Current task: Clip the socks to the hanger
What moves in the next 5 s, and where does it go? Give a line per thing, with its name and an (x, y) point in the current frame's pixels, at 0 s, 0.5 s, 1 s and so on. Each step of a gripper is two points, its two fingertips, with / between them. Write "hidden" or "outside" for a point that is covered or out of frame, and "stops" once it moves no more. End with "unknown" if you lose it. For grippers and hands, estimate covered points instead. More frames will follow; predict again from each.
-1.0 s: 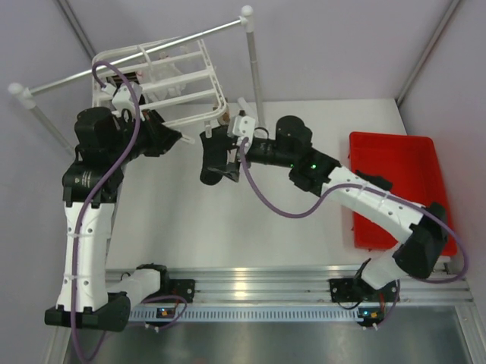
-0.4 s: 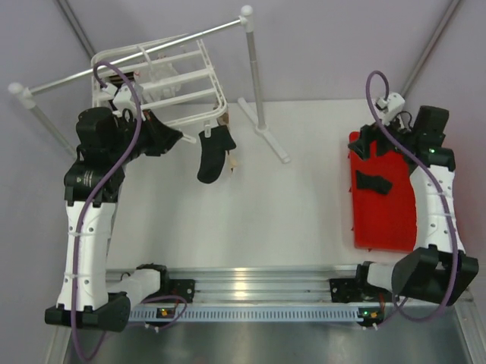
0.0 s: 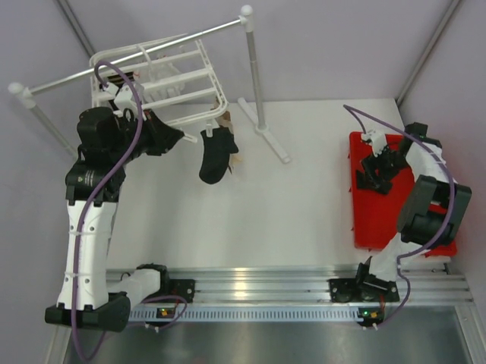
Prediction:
black sock: (373, 182) (378, 184) (381, 186) (381, 187) (380, 186) (378, 180) (336, 176) (242, 182) (211, 168) stops
robot's right gripper: (366, 185)/(379, 175) (383, 190)/(383, 189) (381, 200)/(394, 194) (374, 193)/(388, 178) (376, 195)/(383, 176) (373, 188)/(374, 186) (343, 152)/(343, 152) (237, 171)/(237, 171) (205, 161)/(205, 160) (206, 155)/(206, 154) (209, 156)/(210, 155)

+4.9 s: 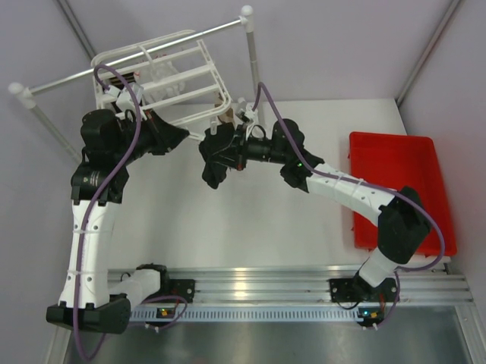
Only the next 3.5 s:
black sock: (213, 165) (214, 164) (213, 157) (210, 154) (211, 150) (199, 150) (202, 153) (212, 155)
black sock: (219, 149) (220, 149) (220, 151) (220, 151) (220, 151) (224, 147) (230, 144) (230, 143)
robot's left gripper: (186, 132)/(187, 132) (187, 132)/(188, 132) (188, 132)/(189, 132) (187, 132)/(192, 131) (179, 136)/(194, 137) (169, 153)/(193, 162) (156, 156)/(184, 166) (148, 173)/(178, 182)
robot's right gripper: (209, 156)/(209, 155) (211, 154)/(211, 153) (206, 147)/(206, 146) (205, 148)/(205, 147) (206, 145)/(206, 144) (223, 158)/(230, 142) (282, 166)/(301, 142) (322, 182)/(350, 165)

